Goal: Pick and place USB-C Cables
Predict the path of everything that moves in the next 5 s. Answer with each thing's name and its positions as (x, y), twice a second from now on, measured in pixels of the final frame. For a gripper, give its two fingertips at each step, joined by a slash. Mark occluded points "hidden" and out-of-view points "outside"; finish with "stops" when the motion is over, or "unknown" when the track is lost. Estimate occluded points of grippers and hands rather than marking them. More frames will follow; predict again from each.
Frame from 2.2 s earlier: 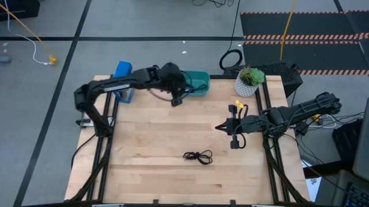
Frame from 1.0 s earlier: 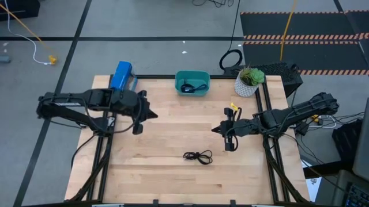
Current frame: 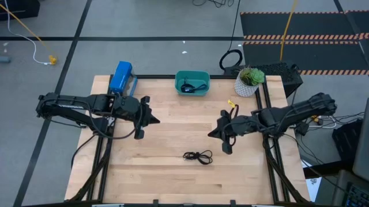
robot's right gripper: (208, 134)/(208, 134) (210, 137)/(210, 137) (209, 146)/(209, 146) (205, 149)/(205, 149) (203, 154)/(204, 148) (203, 158)/(203, 150) (202, 159)/(202, 151) (204, 155)/(204, 148) (203, 150)/(203, 145) (204, 153)/(204, 148) (202, 148)/(202, 143)

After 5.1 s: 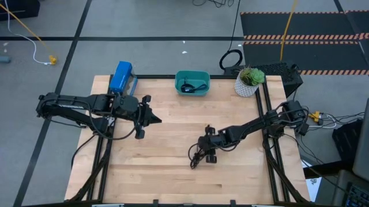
black coiled USB-C cable: (199, 158) (198, 159) (198, 157) (196, 144) (199, 131) (202, 125) (201, 120) (198, 112) (194, 99) (190, 85) (189, 80)
robot's left gripper: (162, 121)/(162, 122) (162, 121)/(162, 122) (162, 121)/(162, 122) (162, 121)/(162, 122) (162, 122)/(162, 123) (163, 122)/(163, 122) (164, 121)/(164, 121) (165, 112)/(165, 113) (167, 107)/(167, 108) stops
robot's right gripper: (201, 150)/(201, 145) (202, 153)/(202, 148) (202, 151)/(202, 150) (201, 141)/(201, 141) (206, 127)/(206, 126) (210, 119)/(210, 119) (210, 119)/(210, 118) (206, 104)/(206, 103) (201, 77)/(201, 76) (194, 73)/(194, 73) (196, 77)/(196, 77)

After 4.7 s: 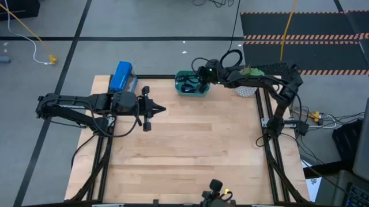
robot's left gripper: (166, 109)/(166, 109) (166, 109)/(166, 110) (166, 109)/(166, 110) (166, 109)/(166, 110) (166, 109)/(166, 110) (165, 111)/(165, 112) (166, 112)/(166, 113) (166, 113)/(166, 114) (166, 113)/(166, 113) (164, 116)/(164, 117) (163, 119)/(163, 120)
robot's right gripper: (194, 76)/(195, 76) (196, 78)/(197, 77) (196, 80)/(197, 78) (193, 82)/(195, 79) (196, 97)/(196, 97) (211, 112)/(211, 112) (220, 118)/(220, 118) (221, 125)/(221, 125) (224, 127)/(224, 127) (228, 125)/(228, 125) (233, 122)/(233, 122)

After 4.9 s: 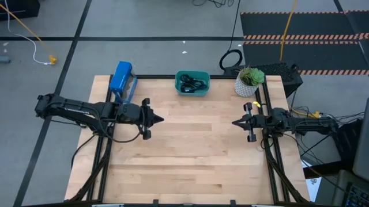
robot's left gripper: (164, 119)/(164, 120) (154, 117)/(154, 118) (150, 117)/(150, 118) (152, 119)/(152, 120) (151, 123)/(151, 123) (150, 128)/(150, 128) (148, 128)/(148, 129) (147, 129)/(147, 129) (147, 128)/(147, 128) (143, 125)/(143, 125) (143, 125)/(143, 126)

